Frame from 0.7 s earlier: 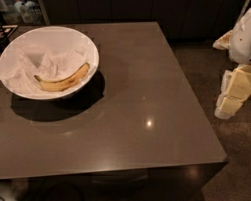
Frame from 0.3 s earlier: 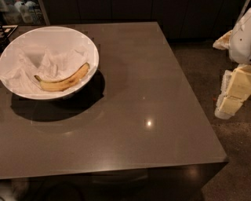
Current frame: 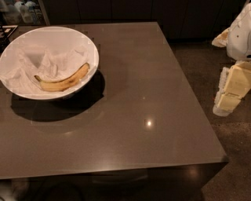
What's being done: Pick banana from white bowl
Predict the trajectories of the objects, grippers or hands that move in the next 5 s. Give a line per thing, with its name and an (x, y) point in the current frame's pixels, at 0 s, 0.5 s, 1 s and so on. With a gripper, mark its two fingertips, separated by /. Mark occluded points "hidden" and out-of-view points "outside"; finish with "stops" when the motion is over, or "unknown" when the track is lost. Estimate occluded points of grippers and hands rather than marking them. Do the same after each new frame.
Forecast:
robot gripper: (224, 111)/(219, 113) (214, 99)/(210, 101) (211, 95)/(207, 97) (181, 77)/(178, 79) (158, 66)/(155, 68) (137, 61)/(135, 64) (116, 61)/(115, 63) (99, 60)/(98, 63) (88, 60)/(87, 62) (78, 63)/(78, 64) (71, 70)/(70, 70)

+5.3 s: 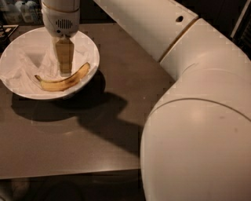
yellow banana: (65, 82) (65, 82) (65, 82) (65, 82) (65, 82) (65, 83) (66, 83) (65, 82) (65, 77) (64, 71) (60, 68)
robot gripper: (66, 74)/(65, 73) (64, 81)/(63, 76) (65, 86)/(64, 79) (70, 89)/(67, 79) (73, 90)/(70, 80) (76, 89)/(73, 80) (76, 88)/(73, 81) (76, 87)/(73, 80) (76, 82)/(74, 75) (78, 77)/(75, 69) (81, 75)/(76, 65)

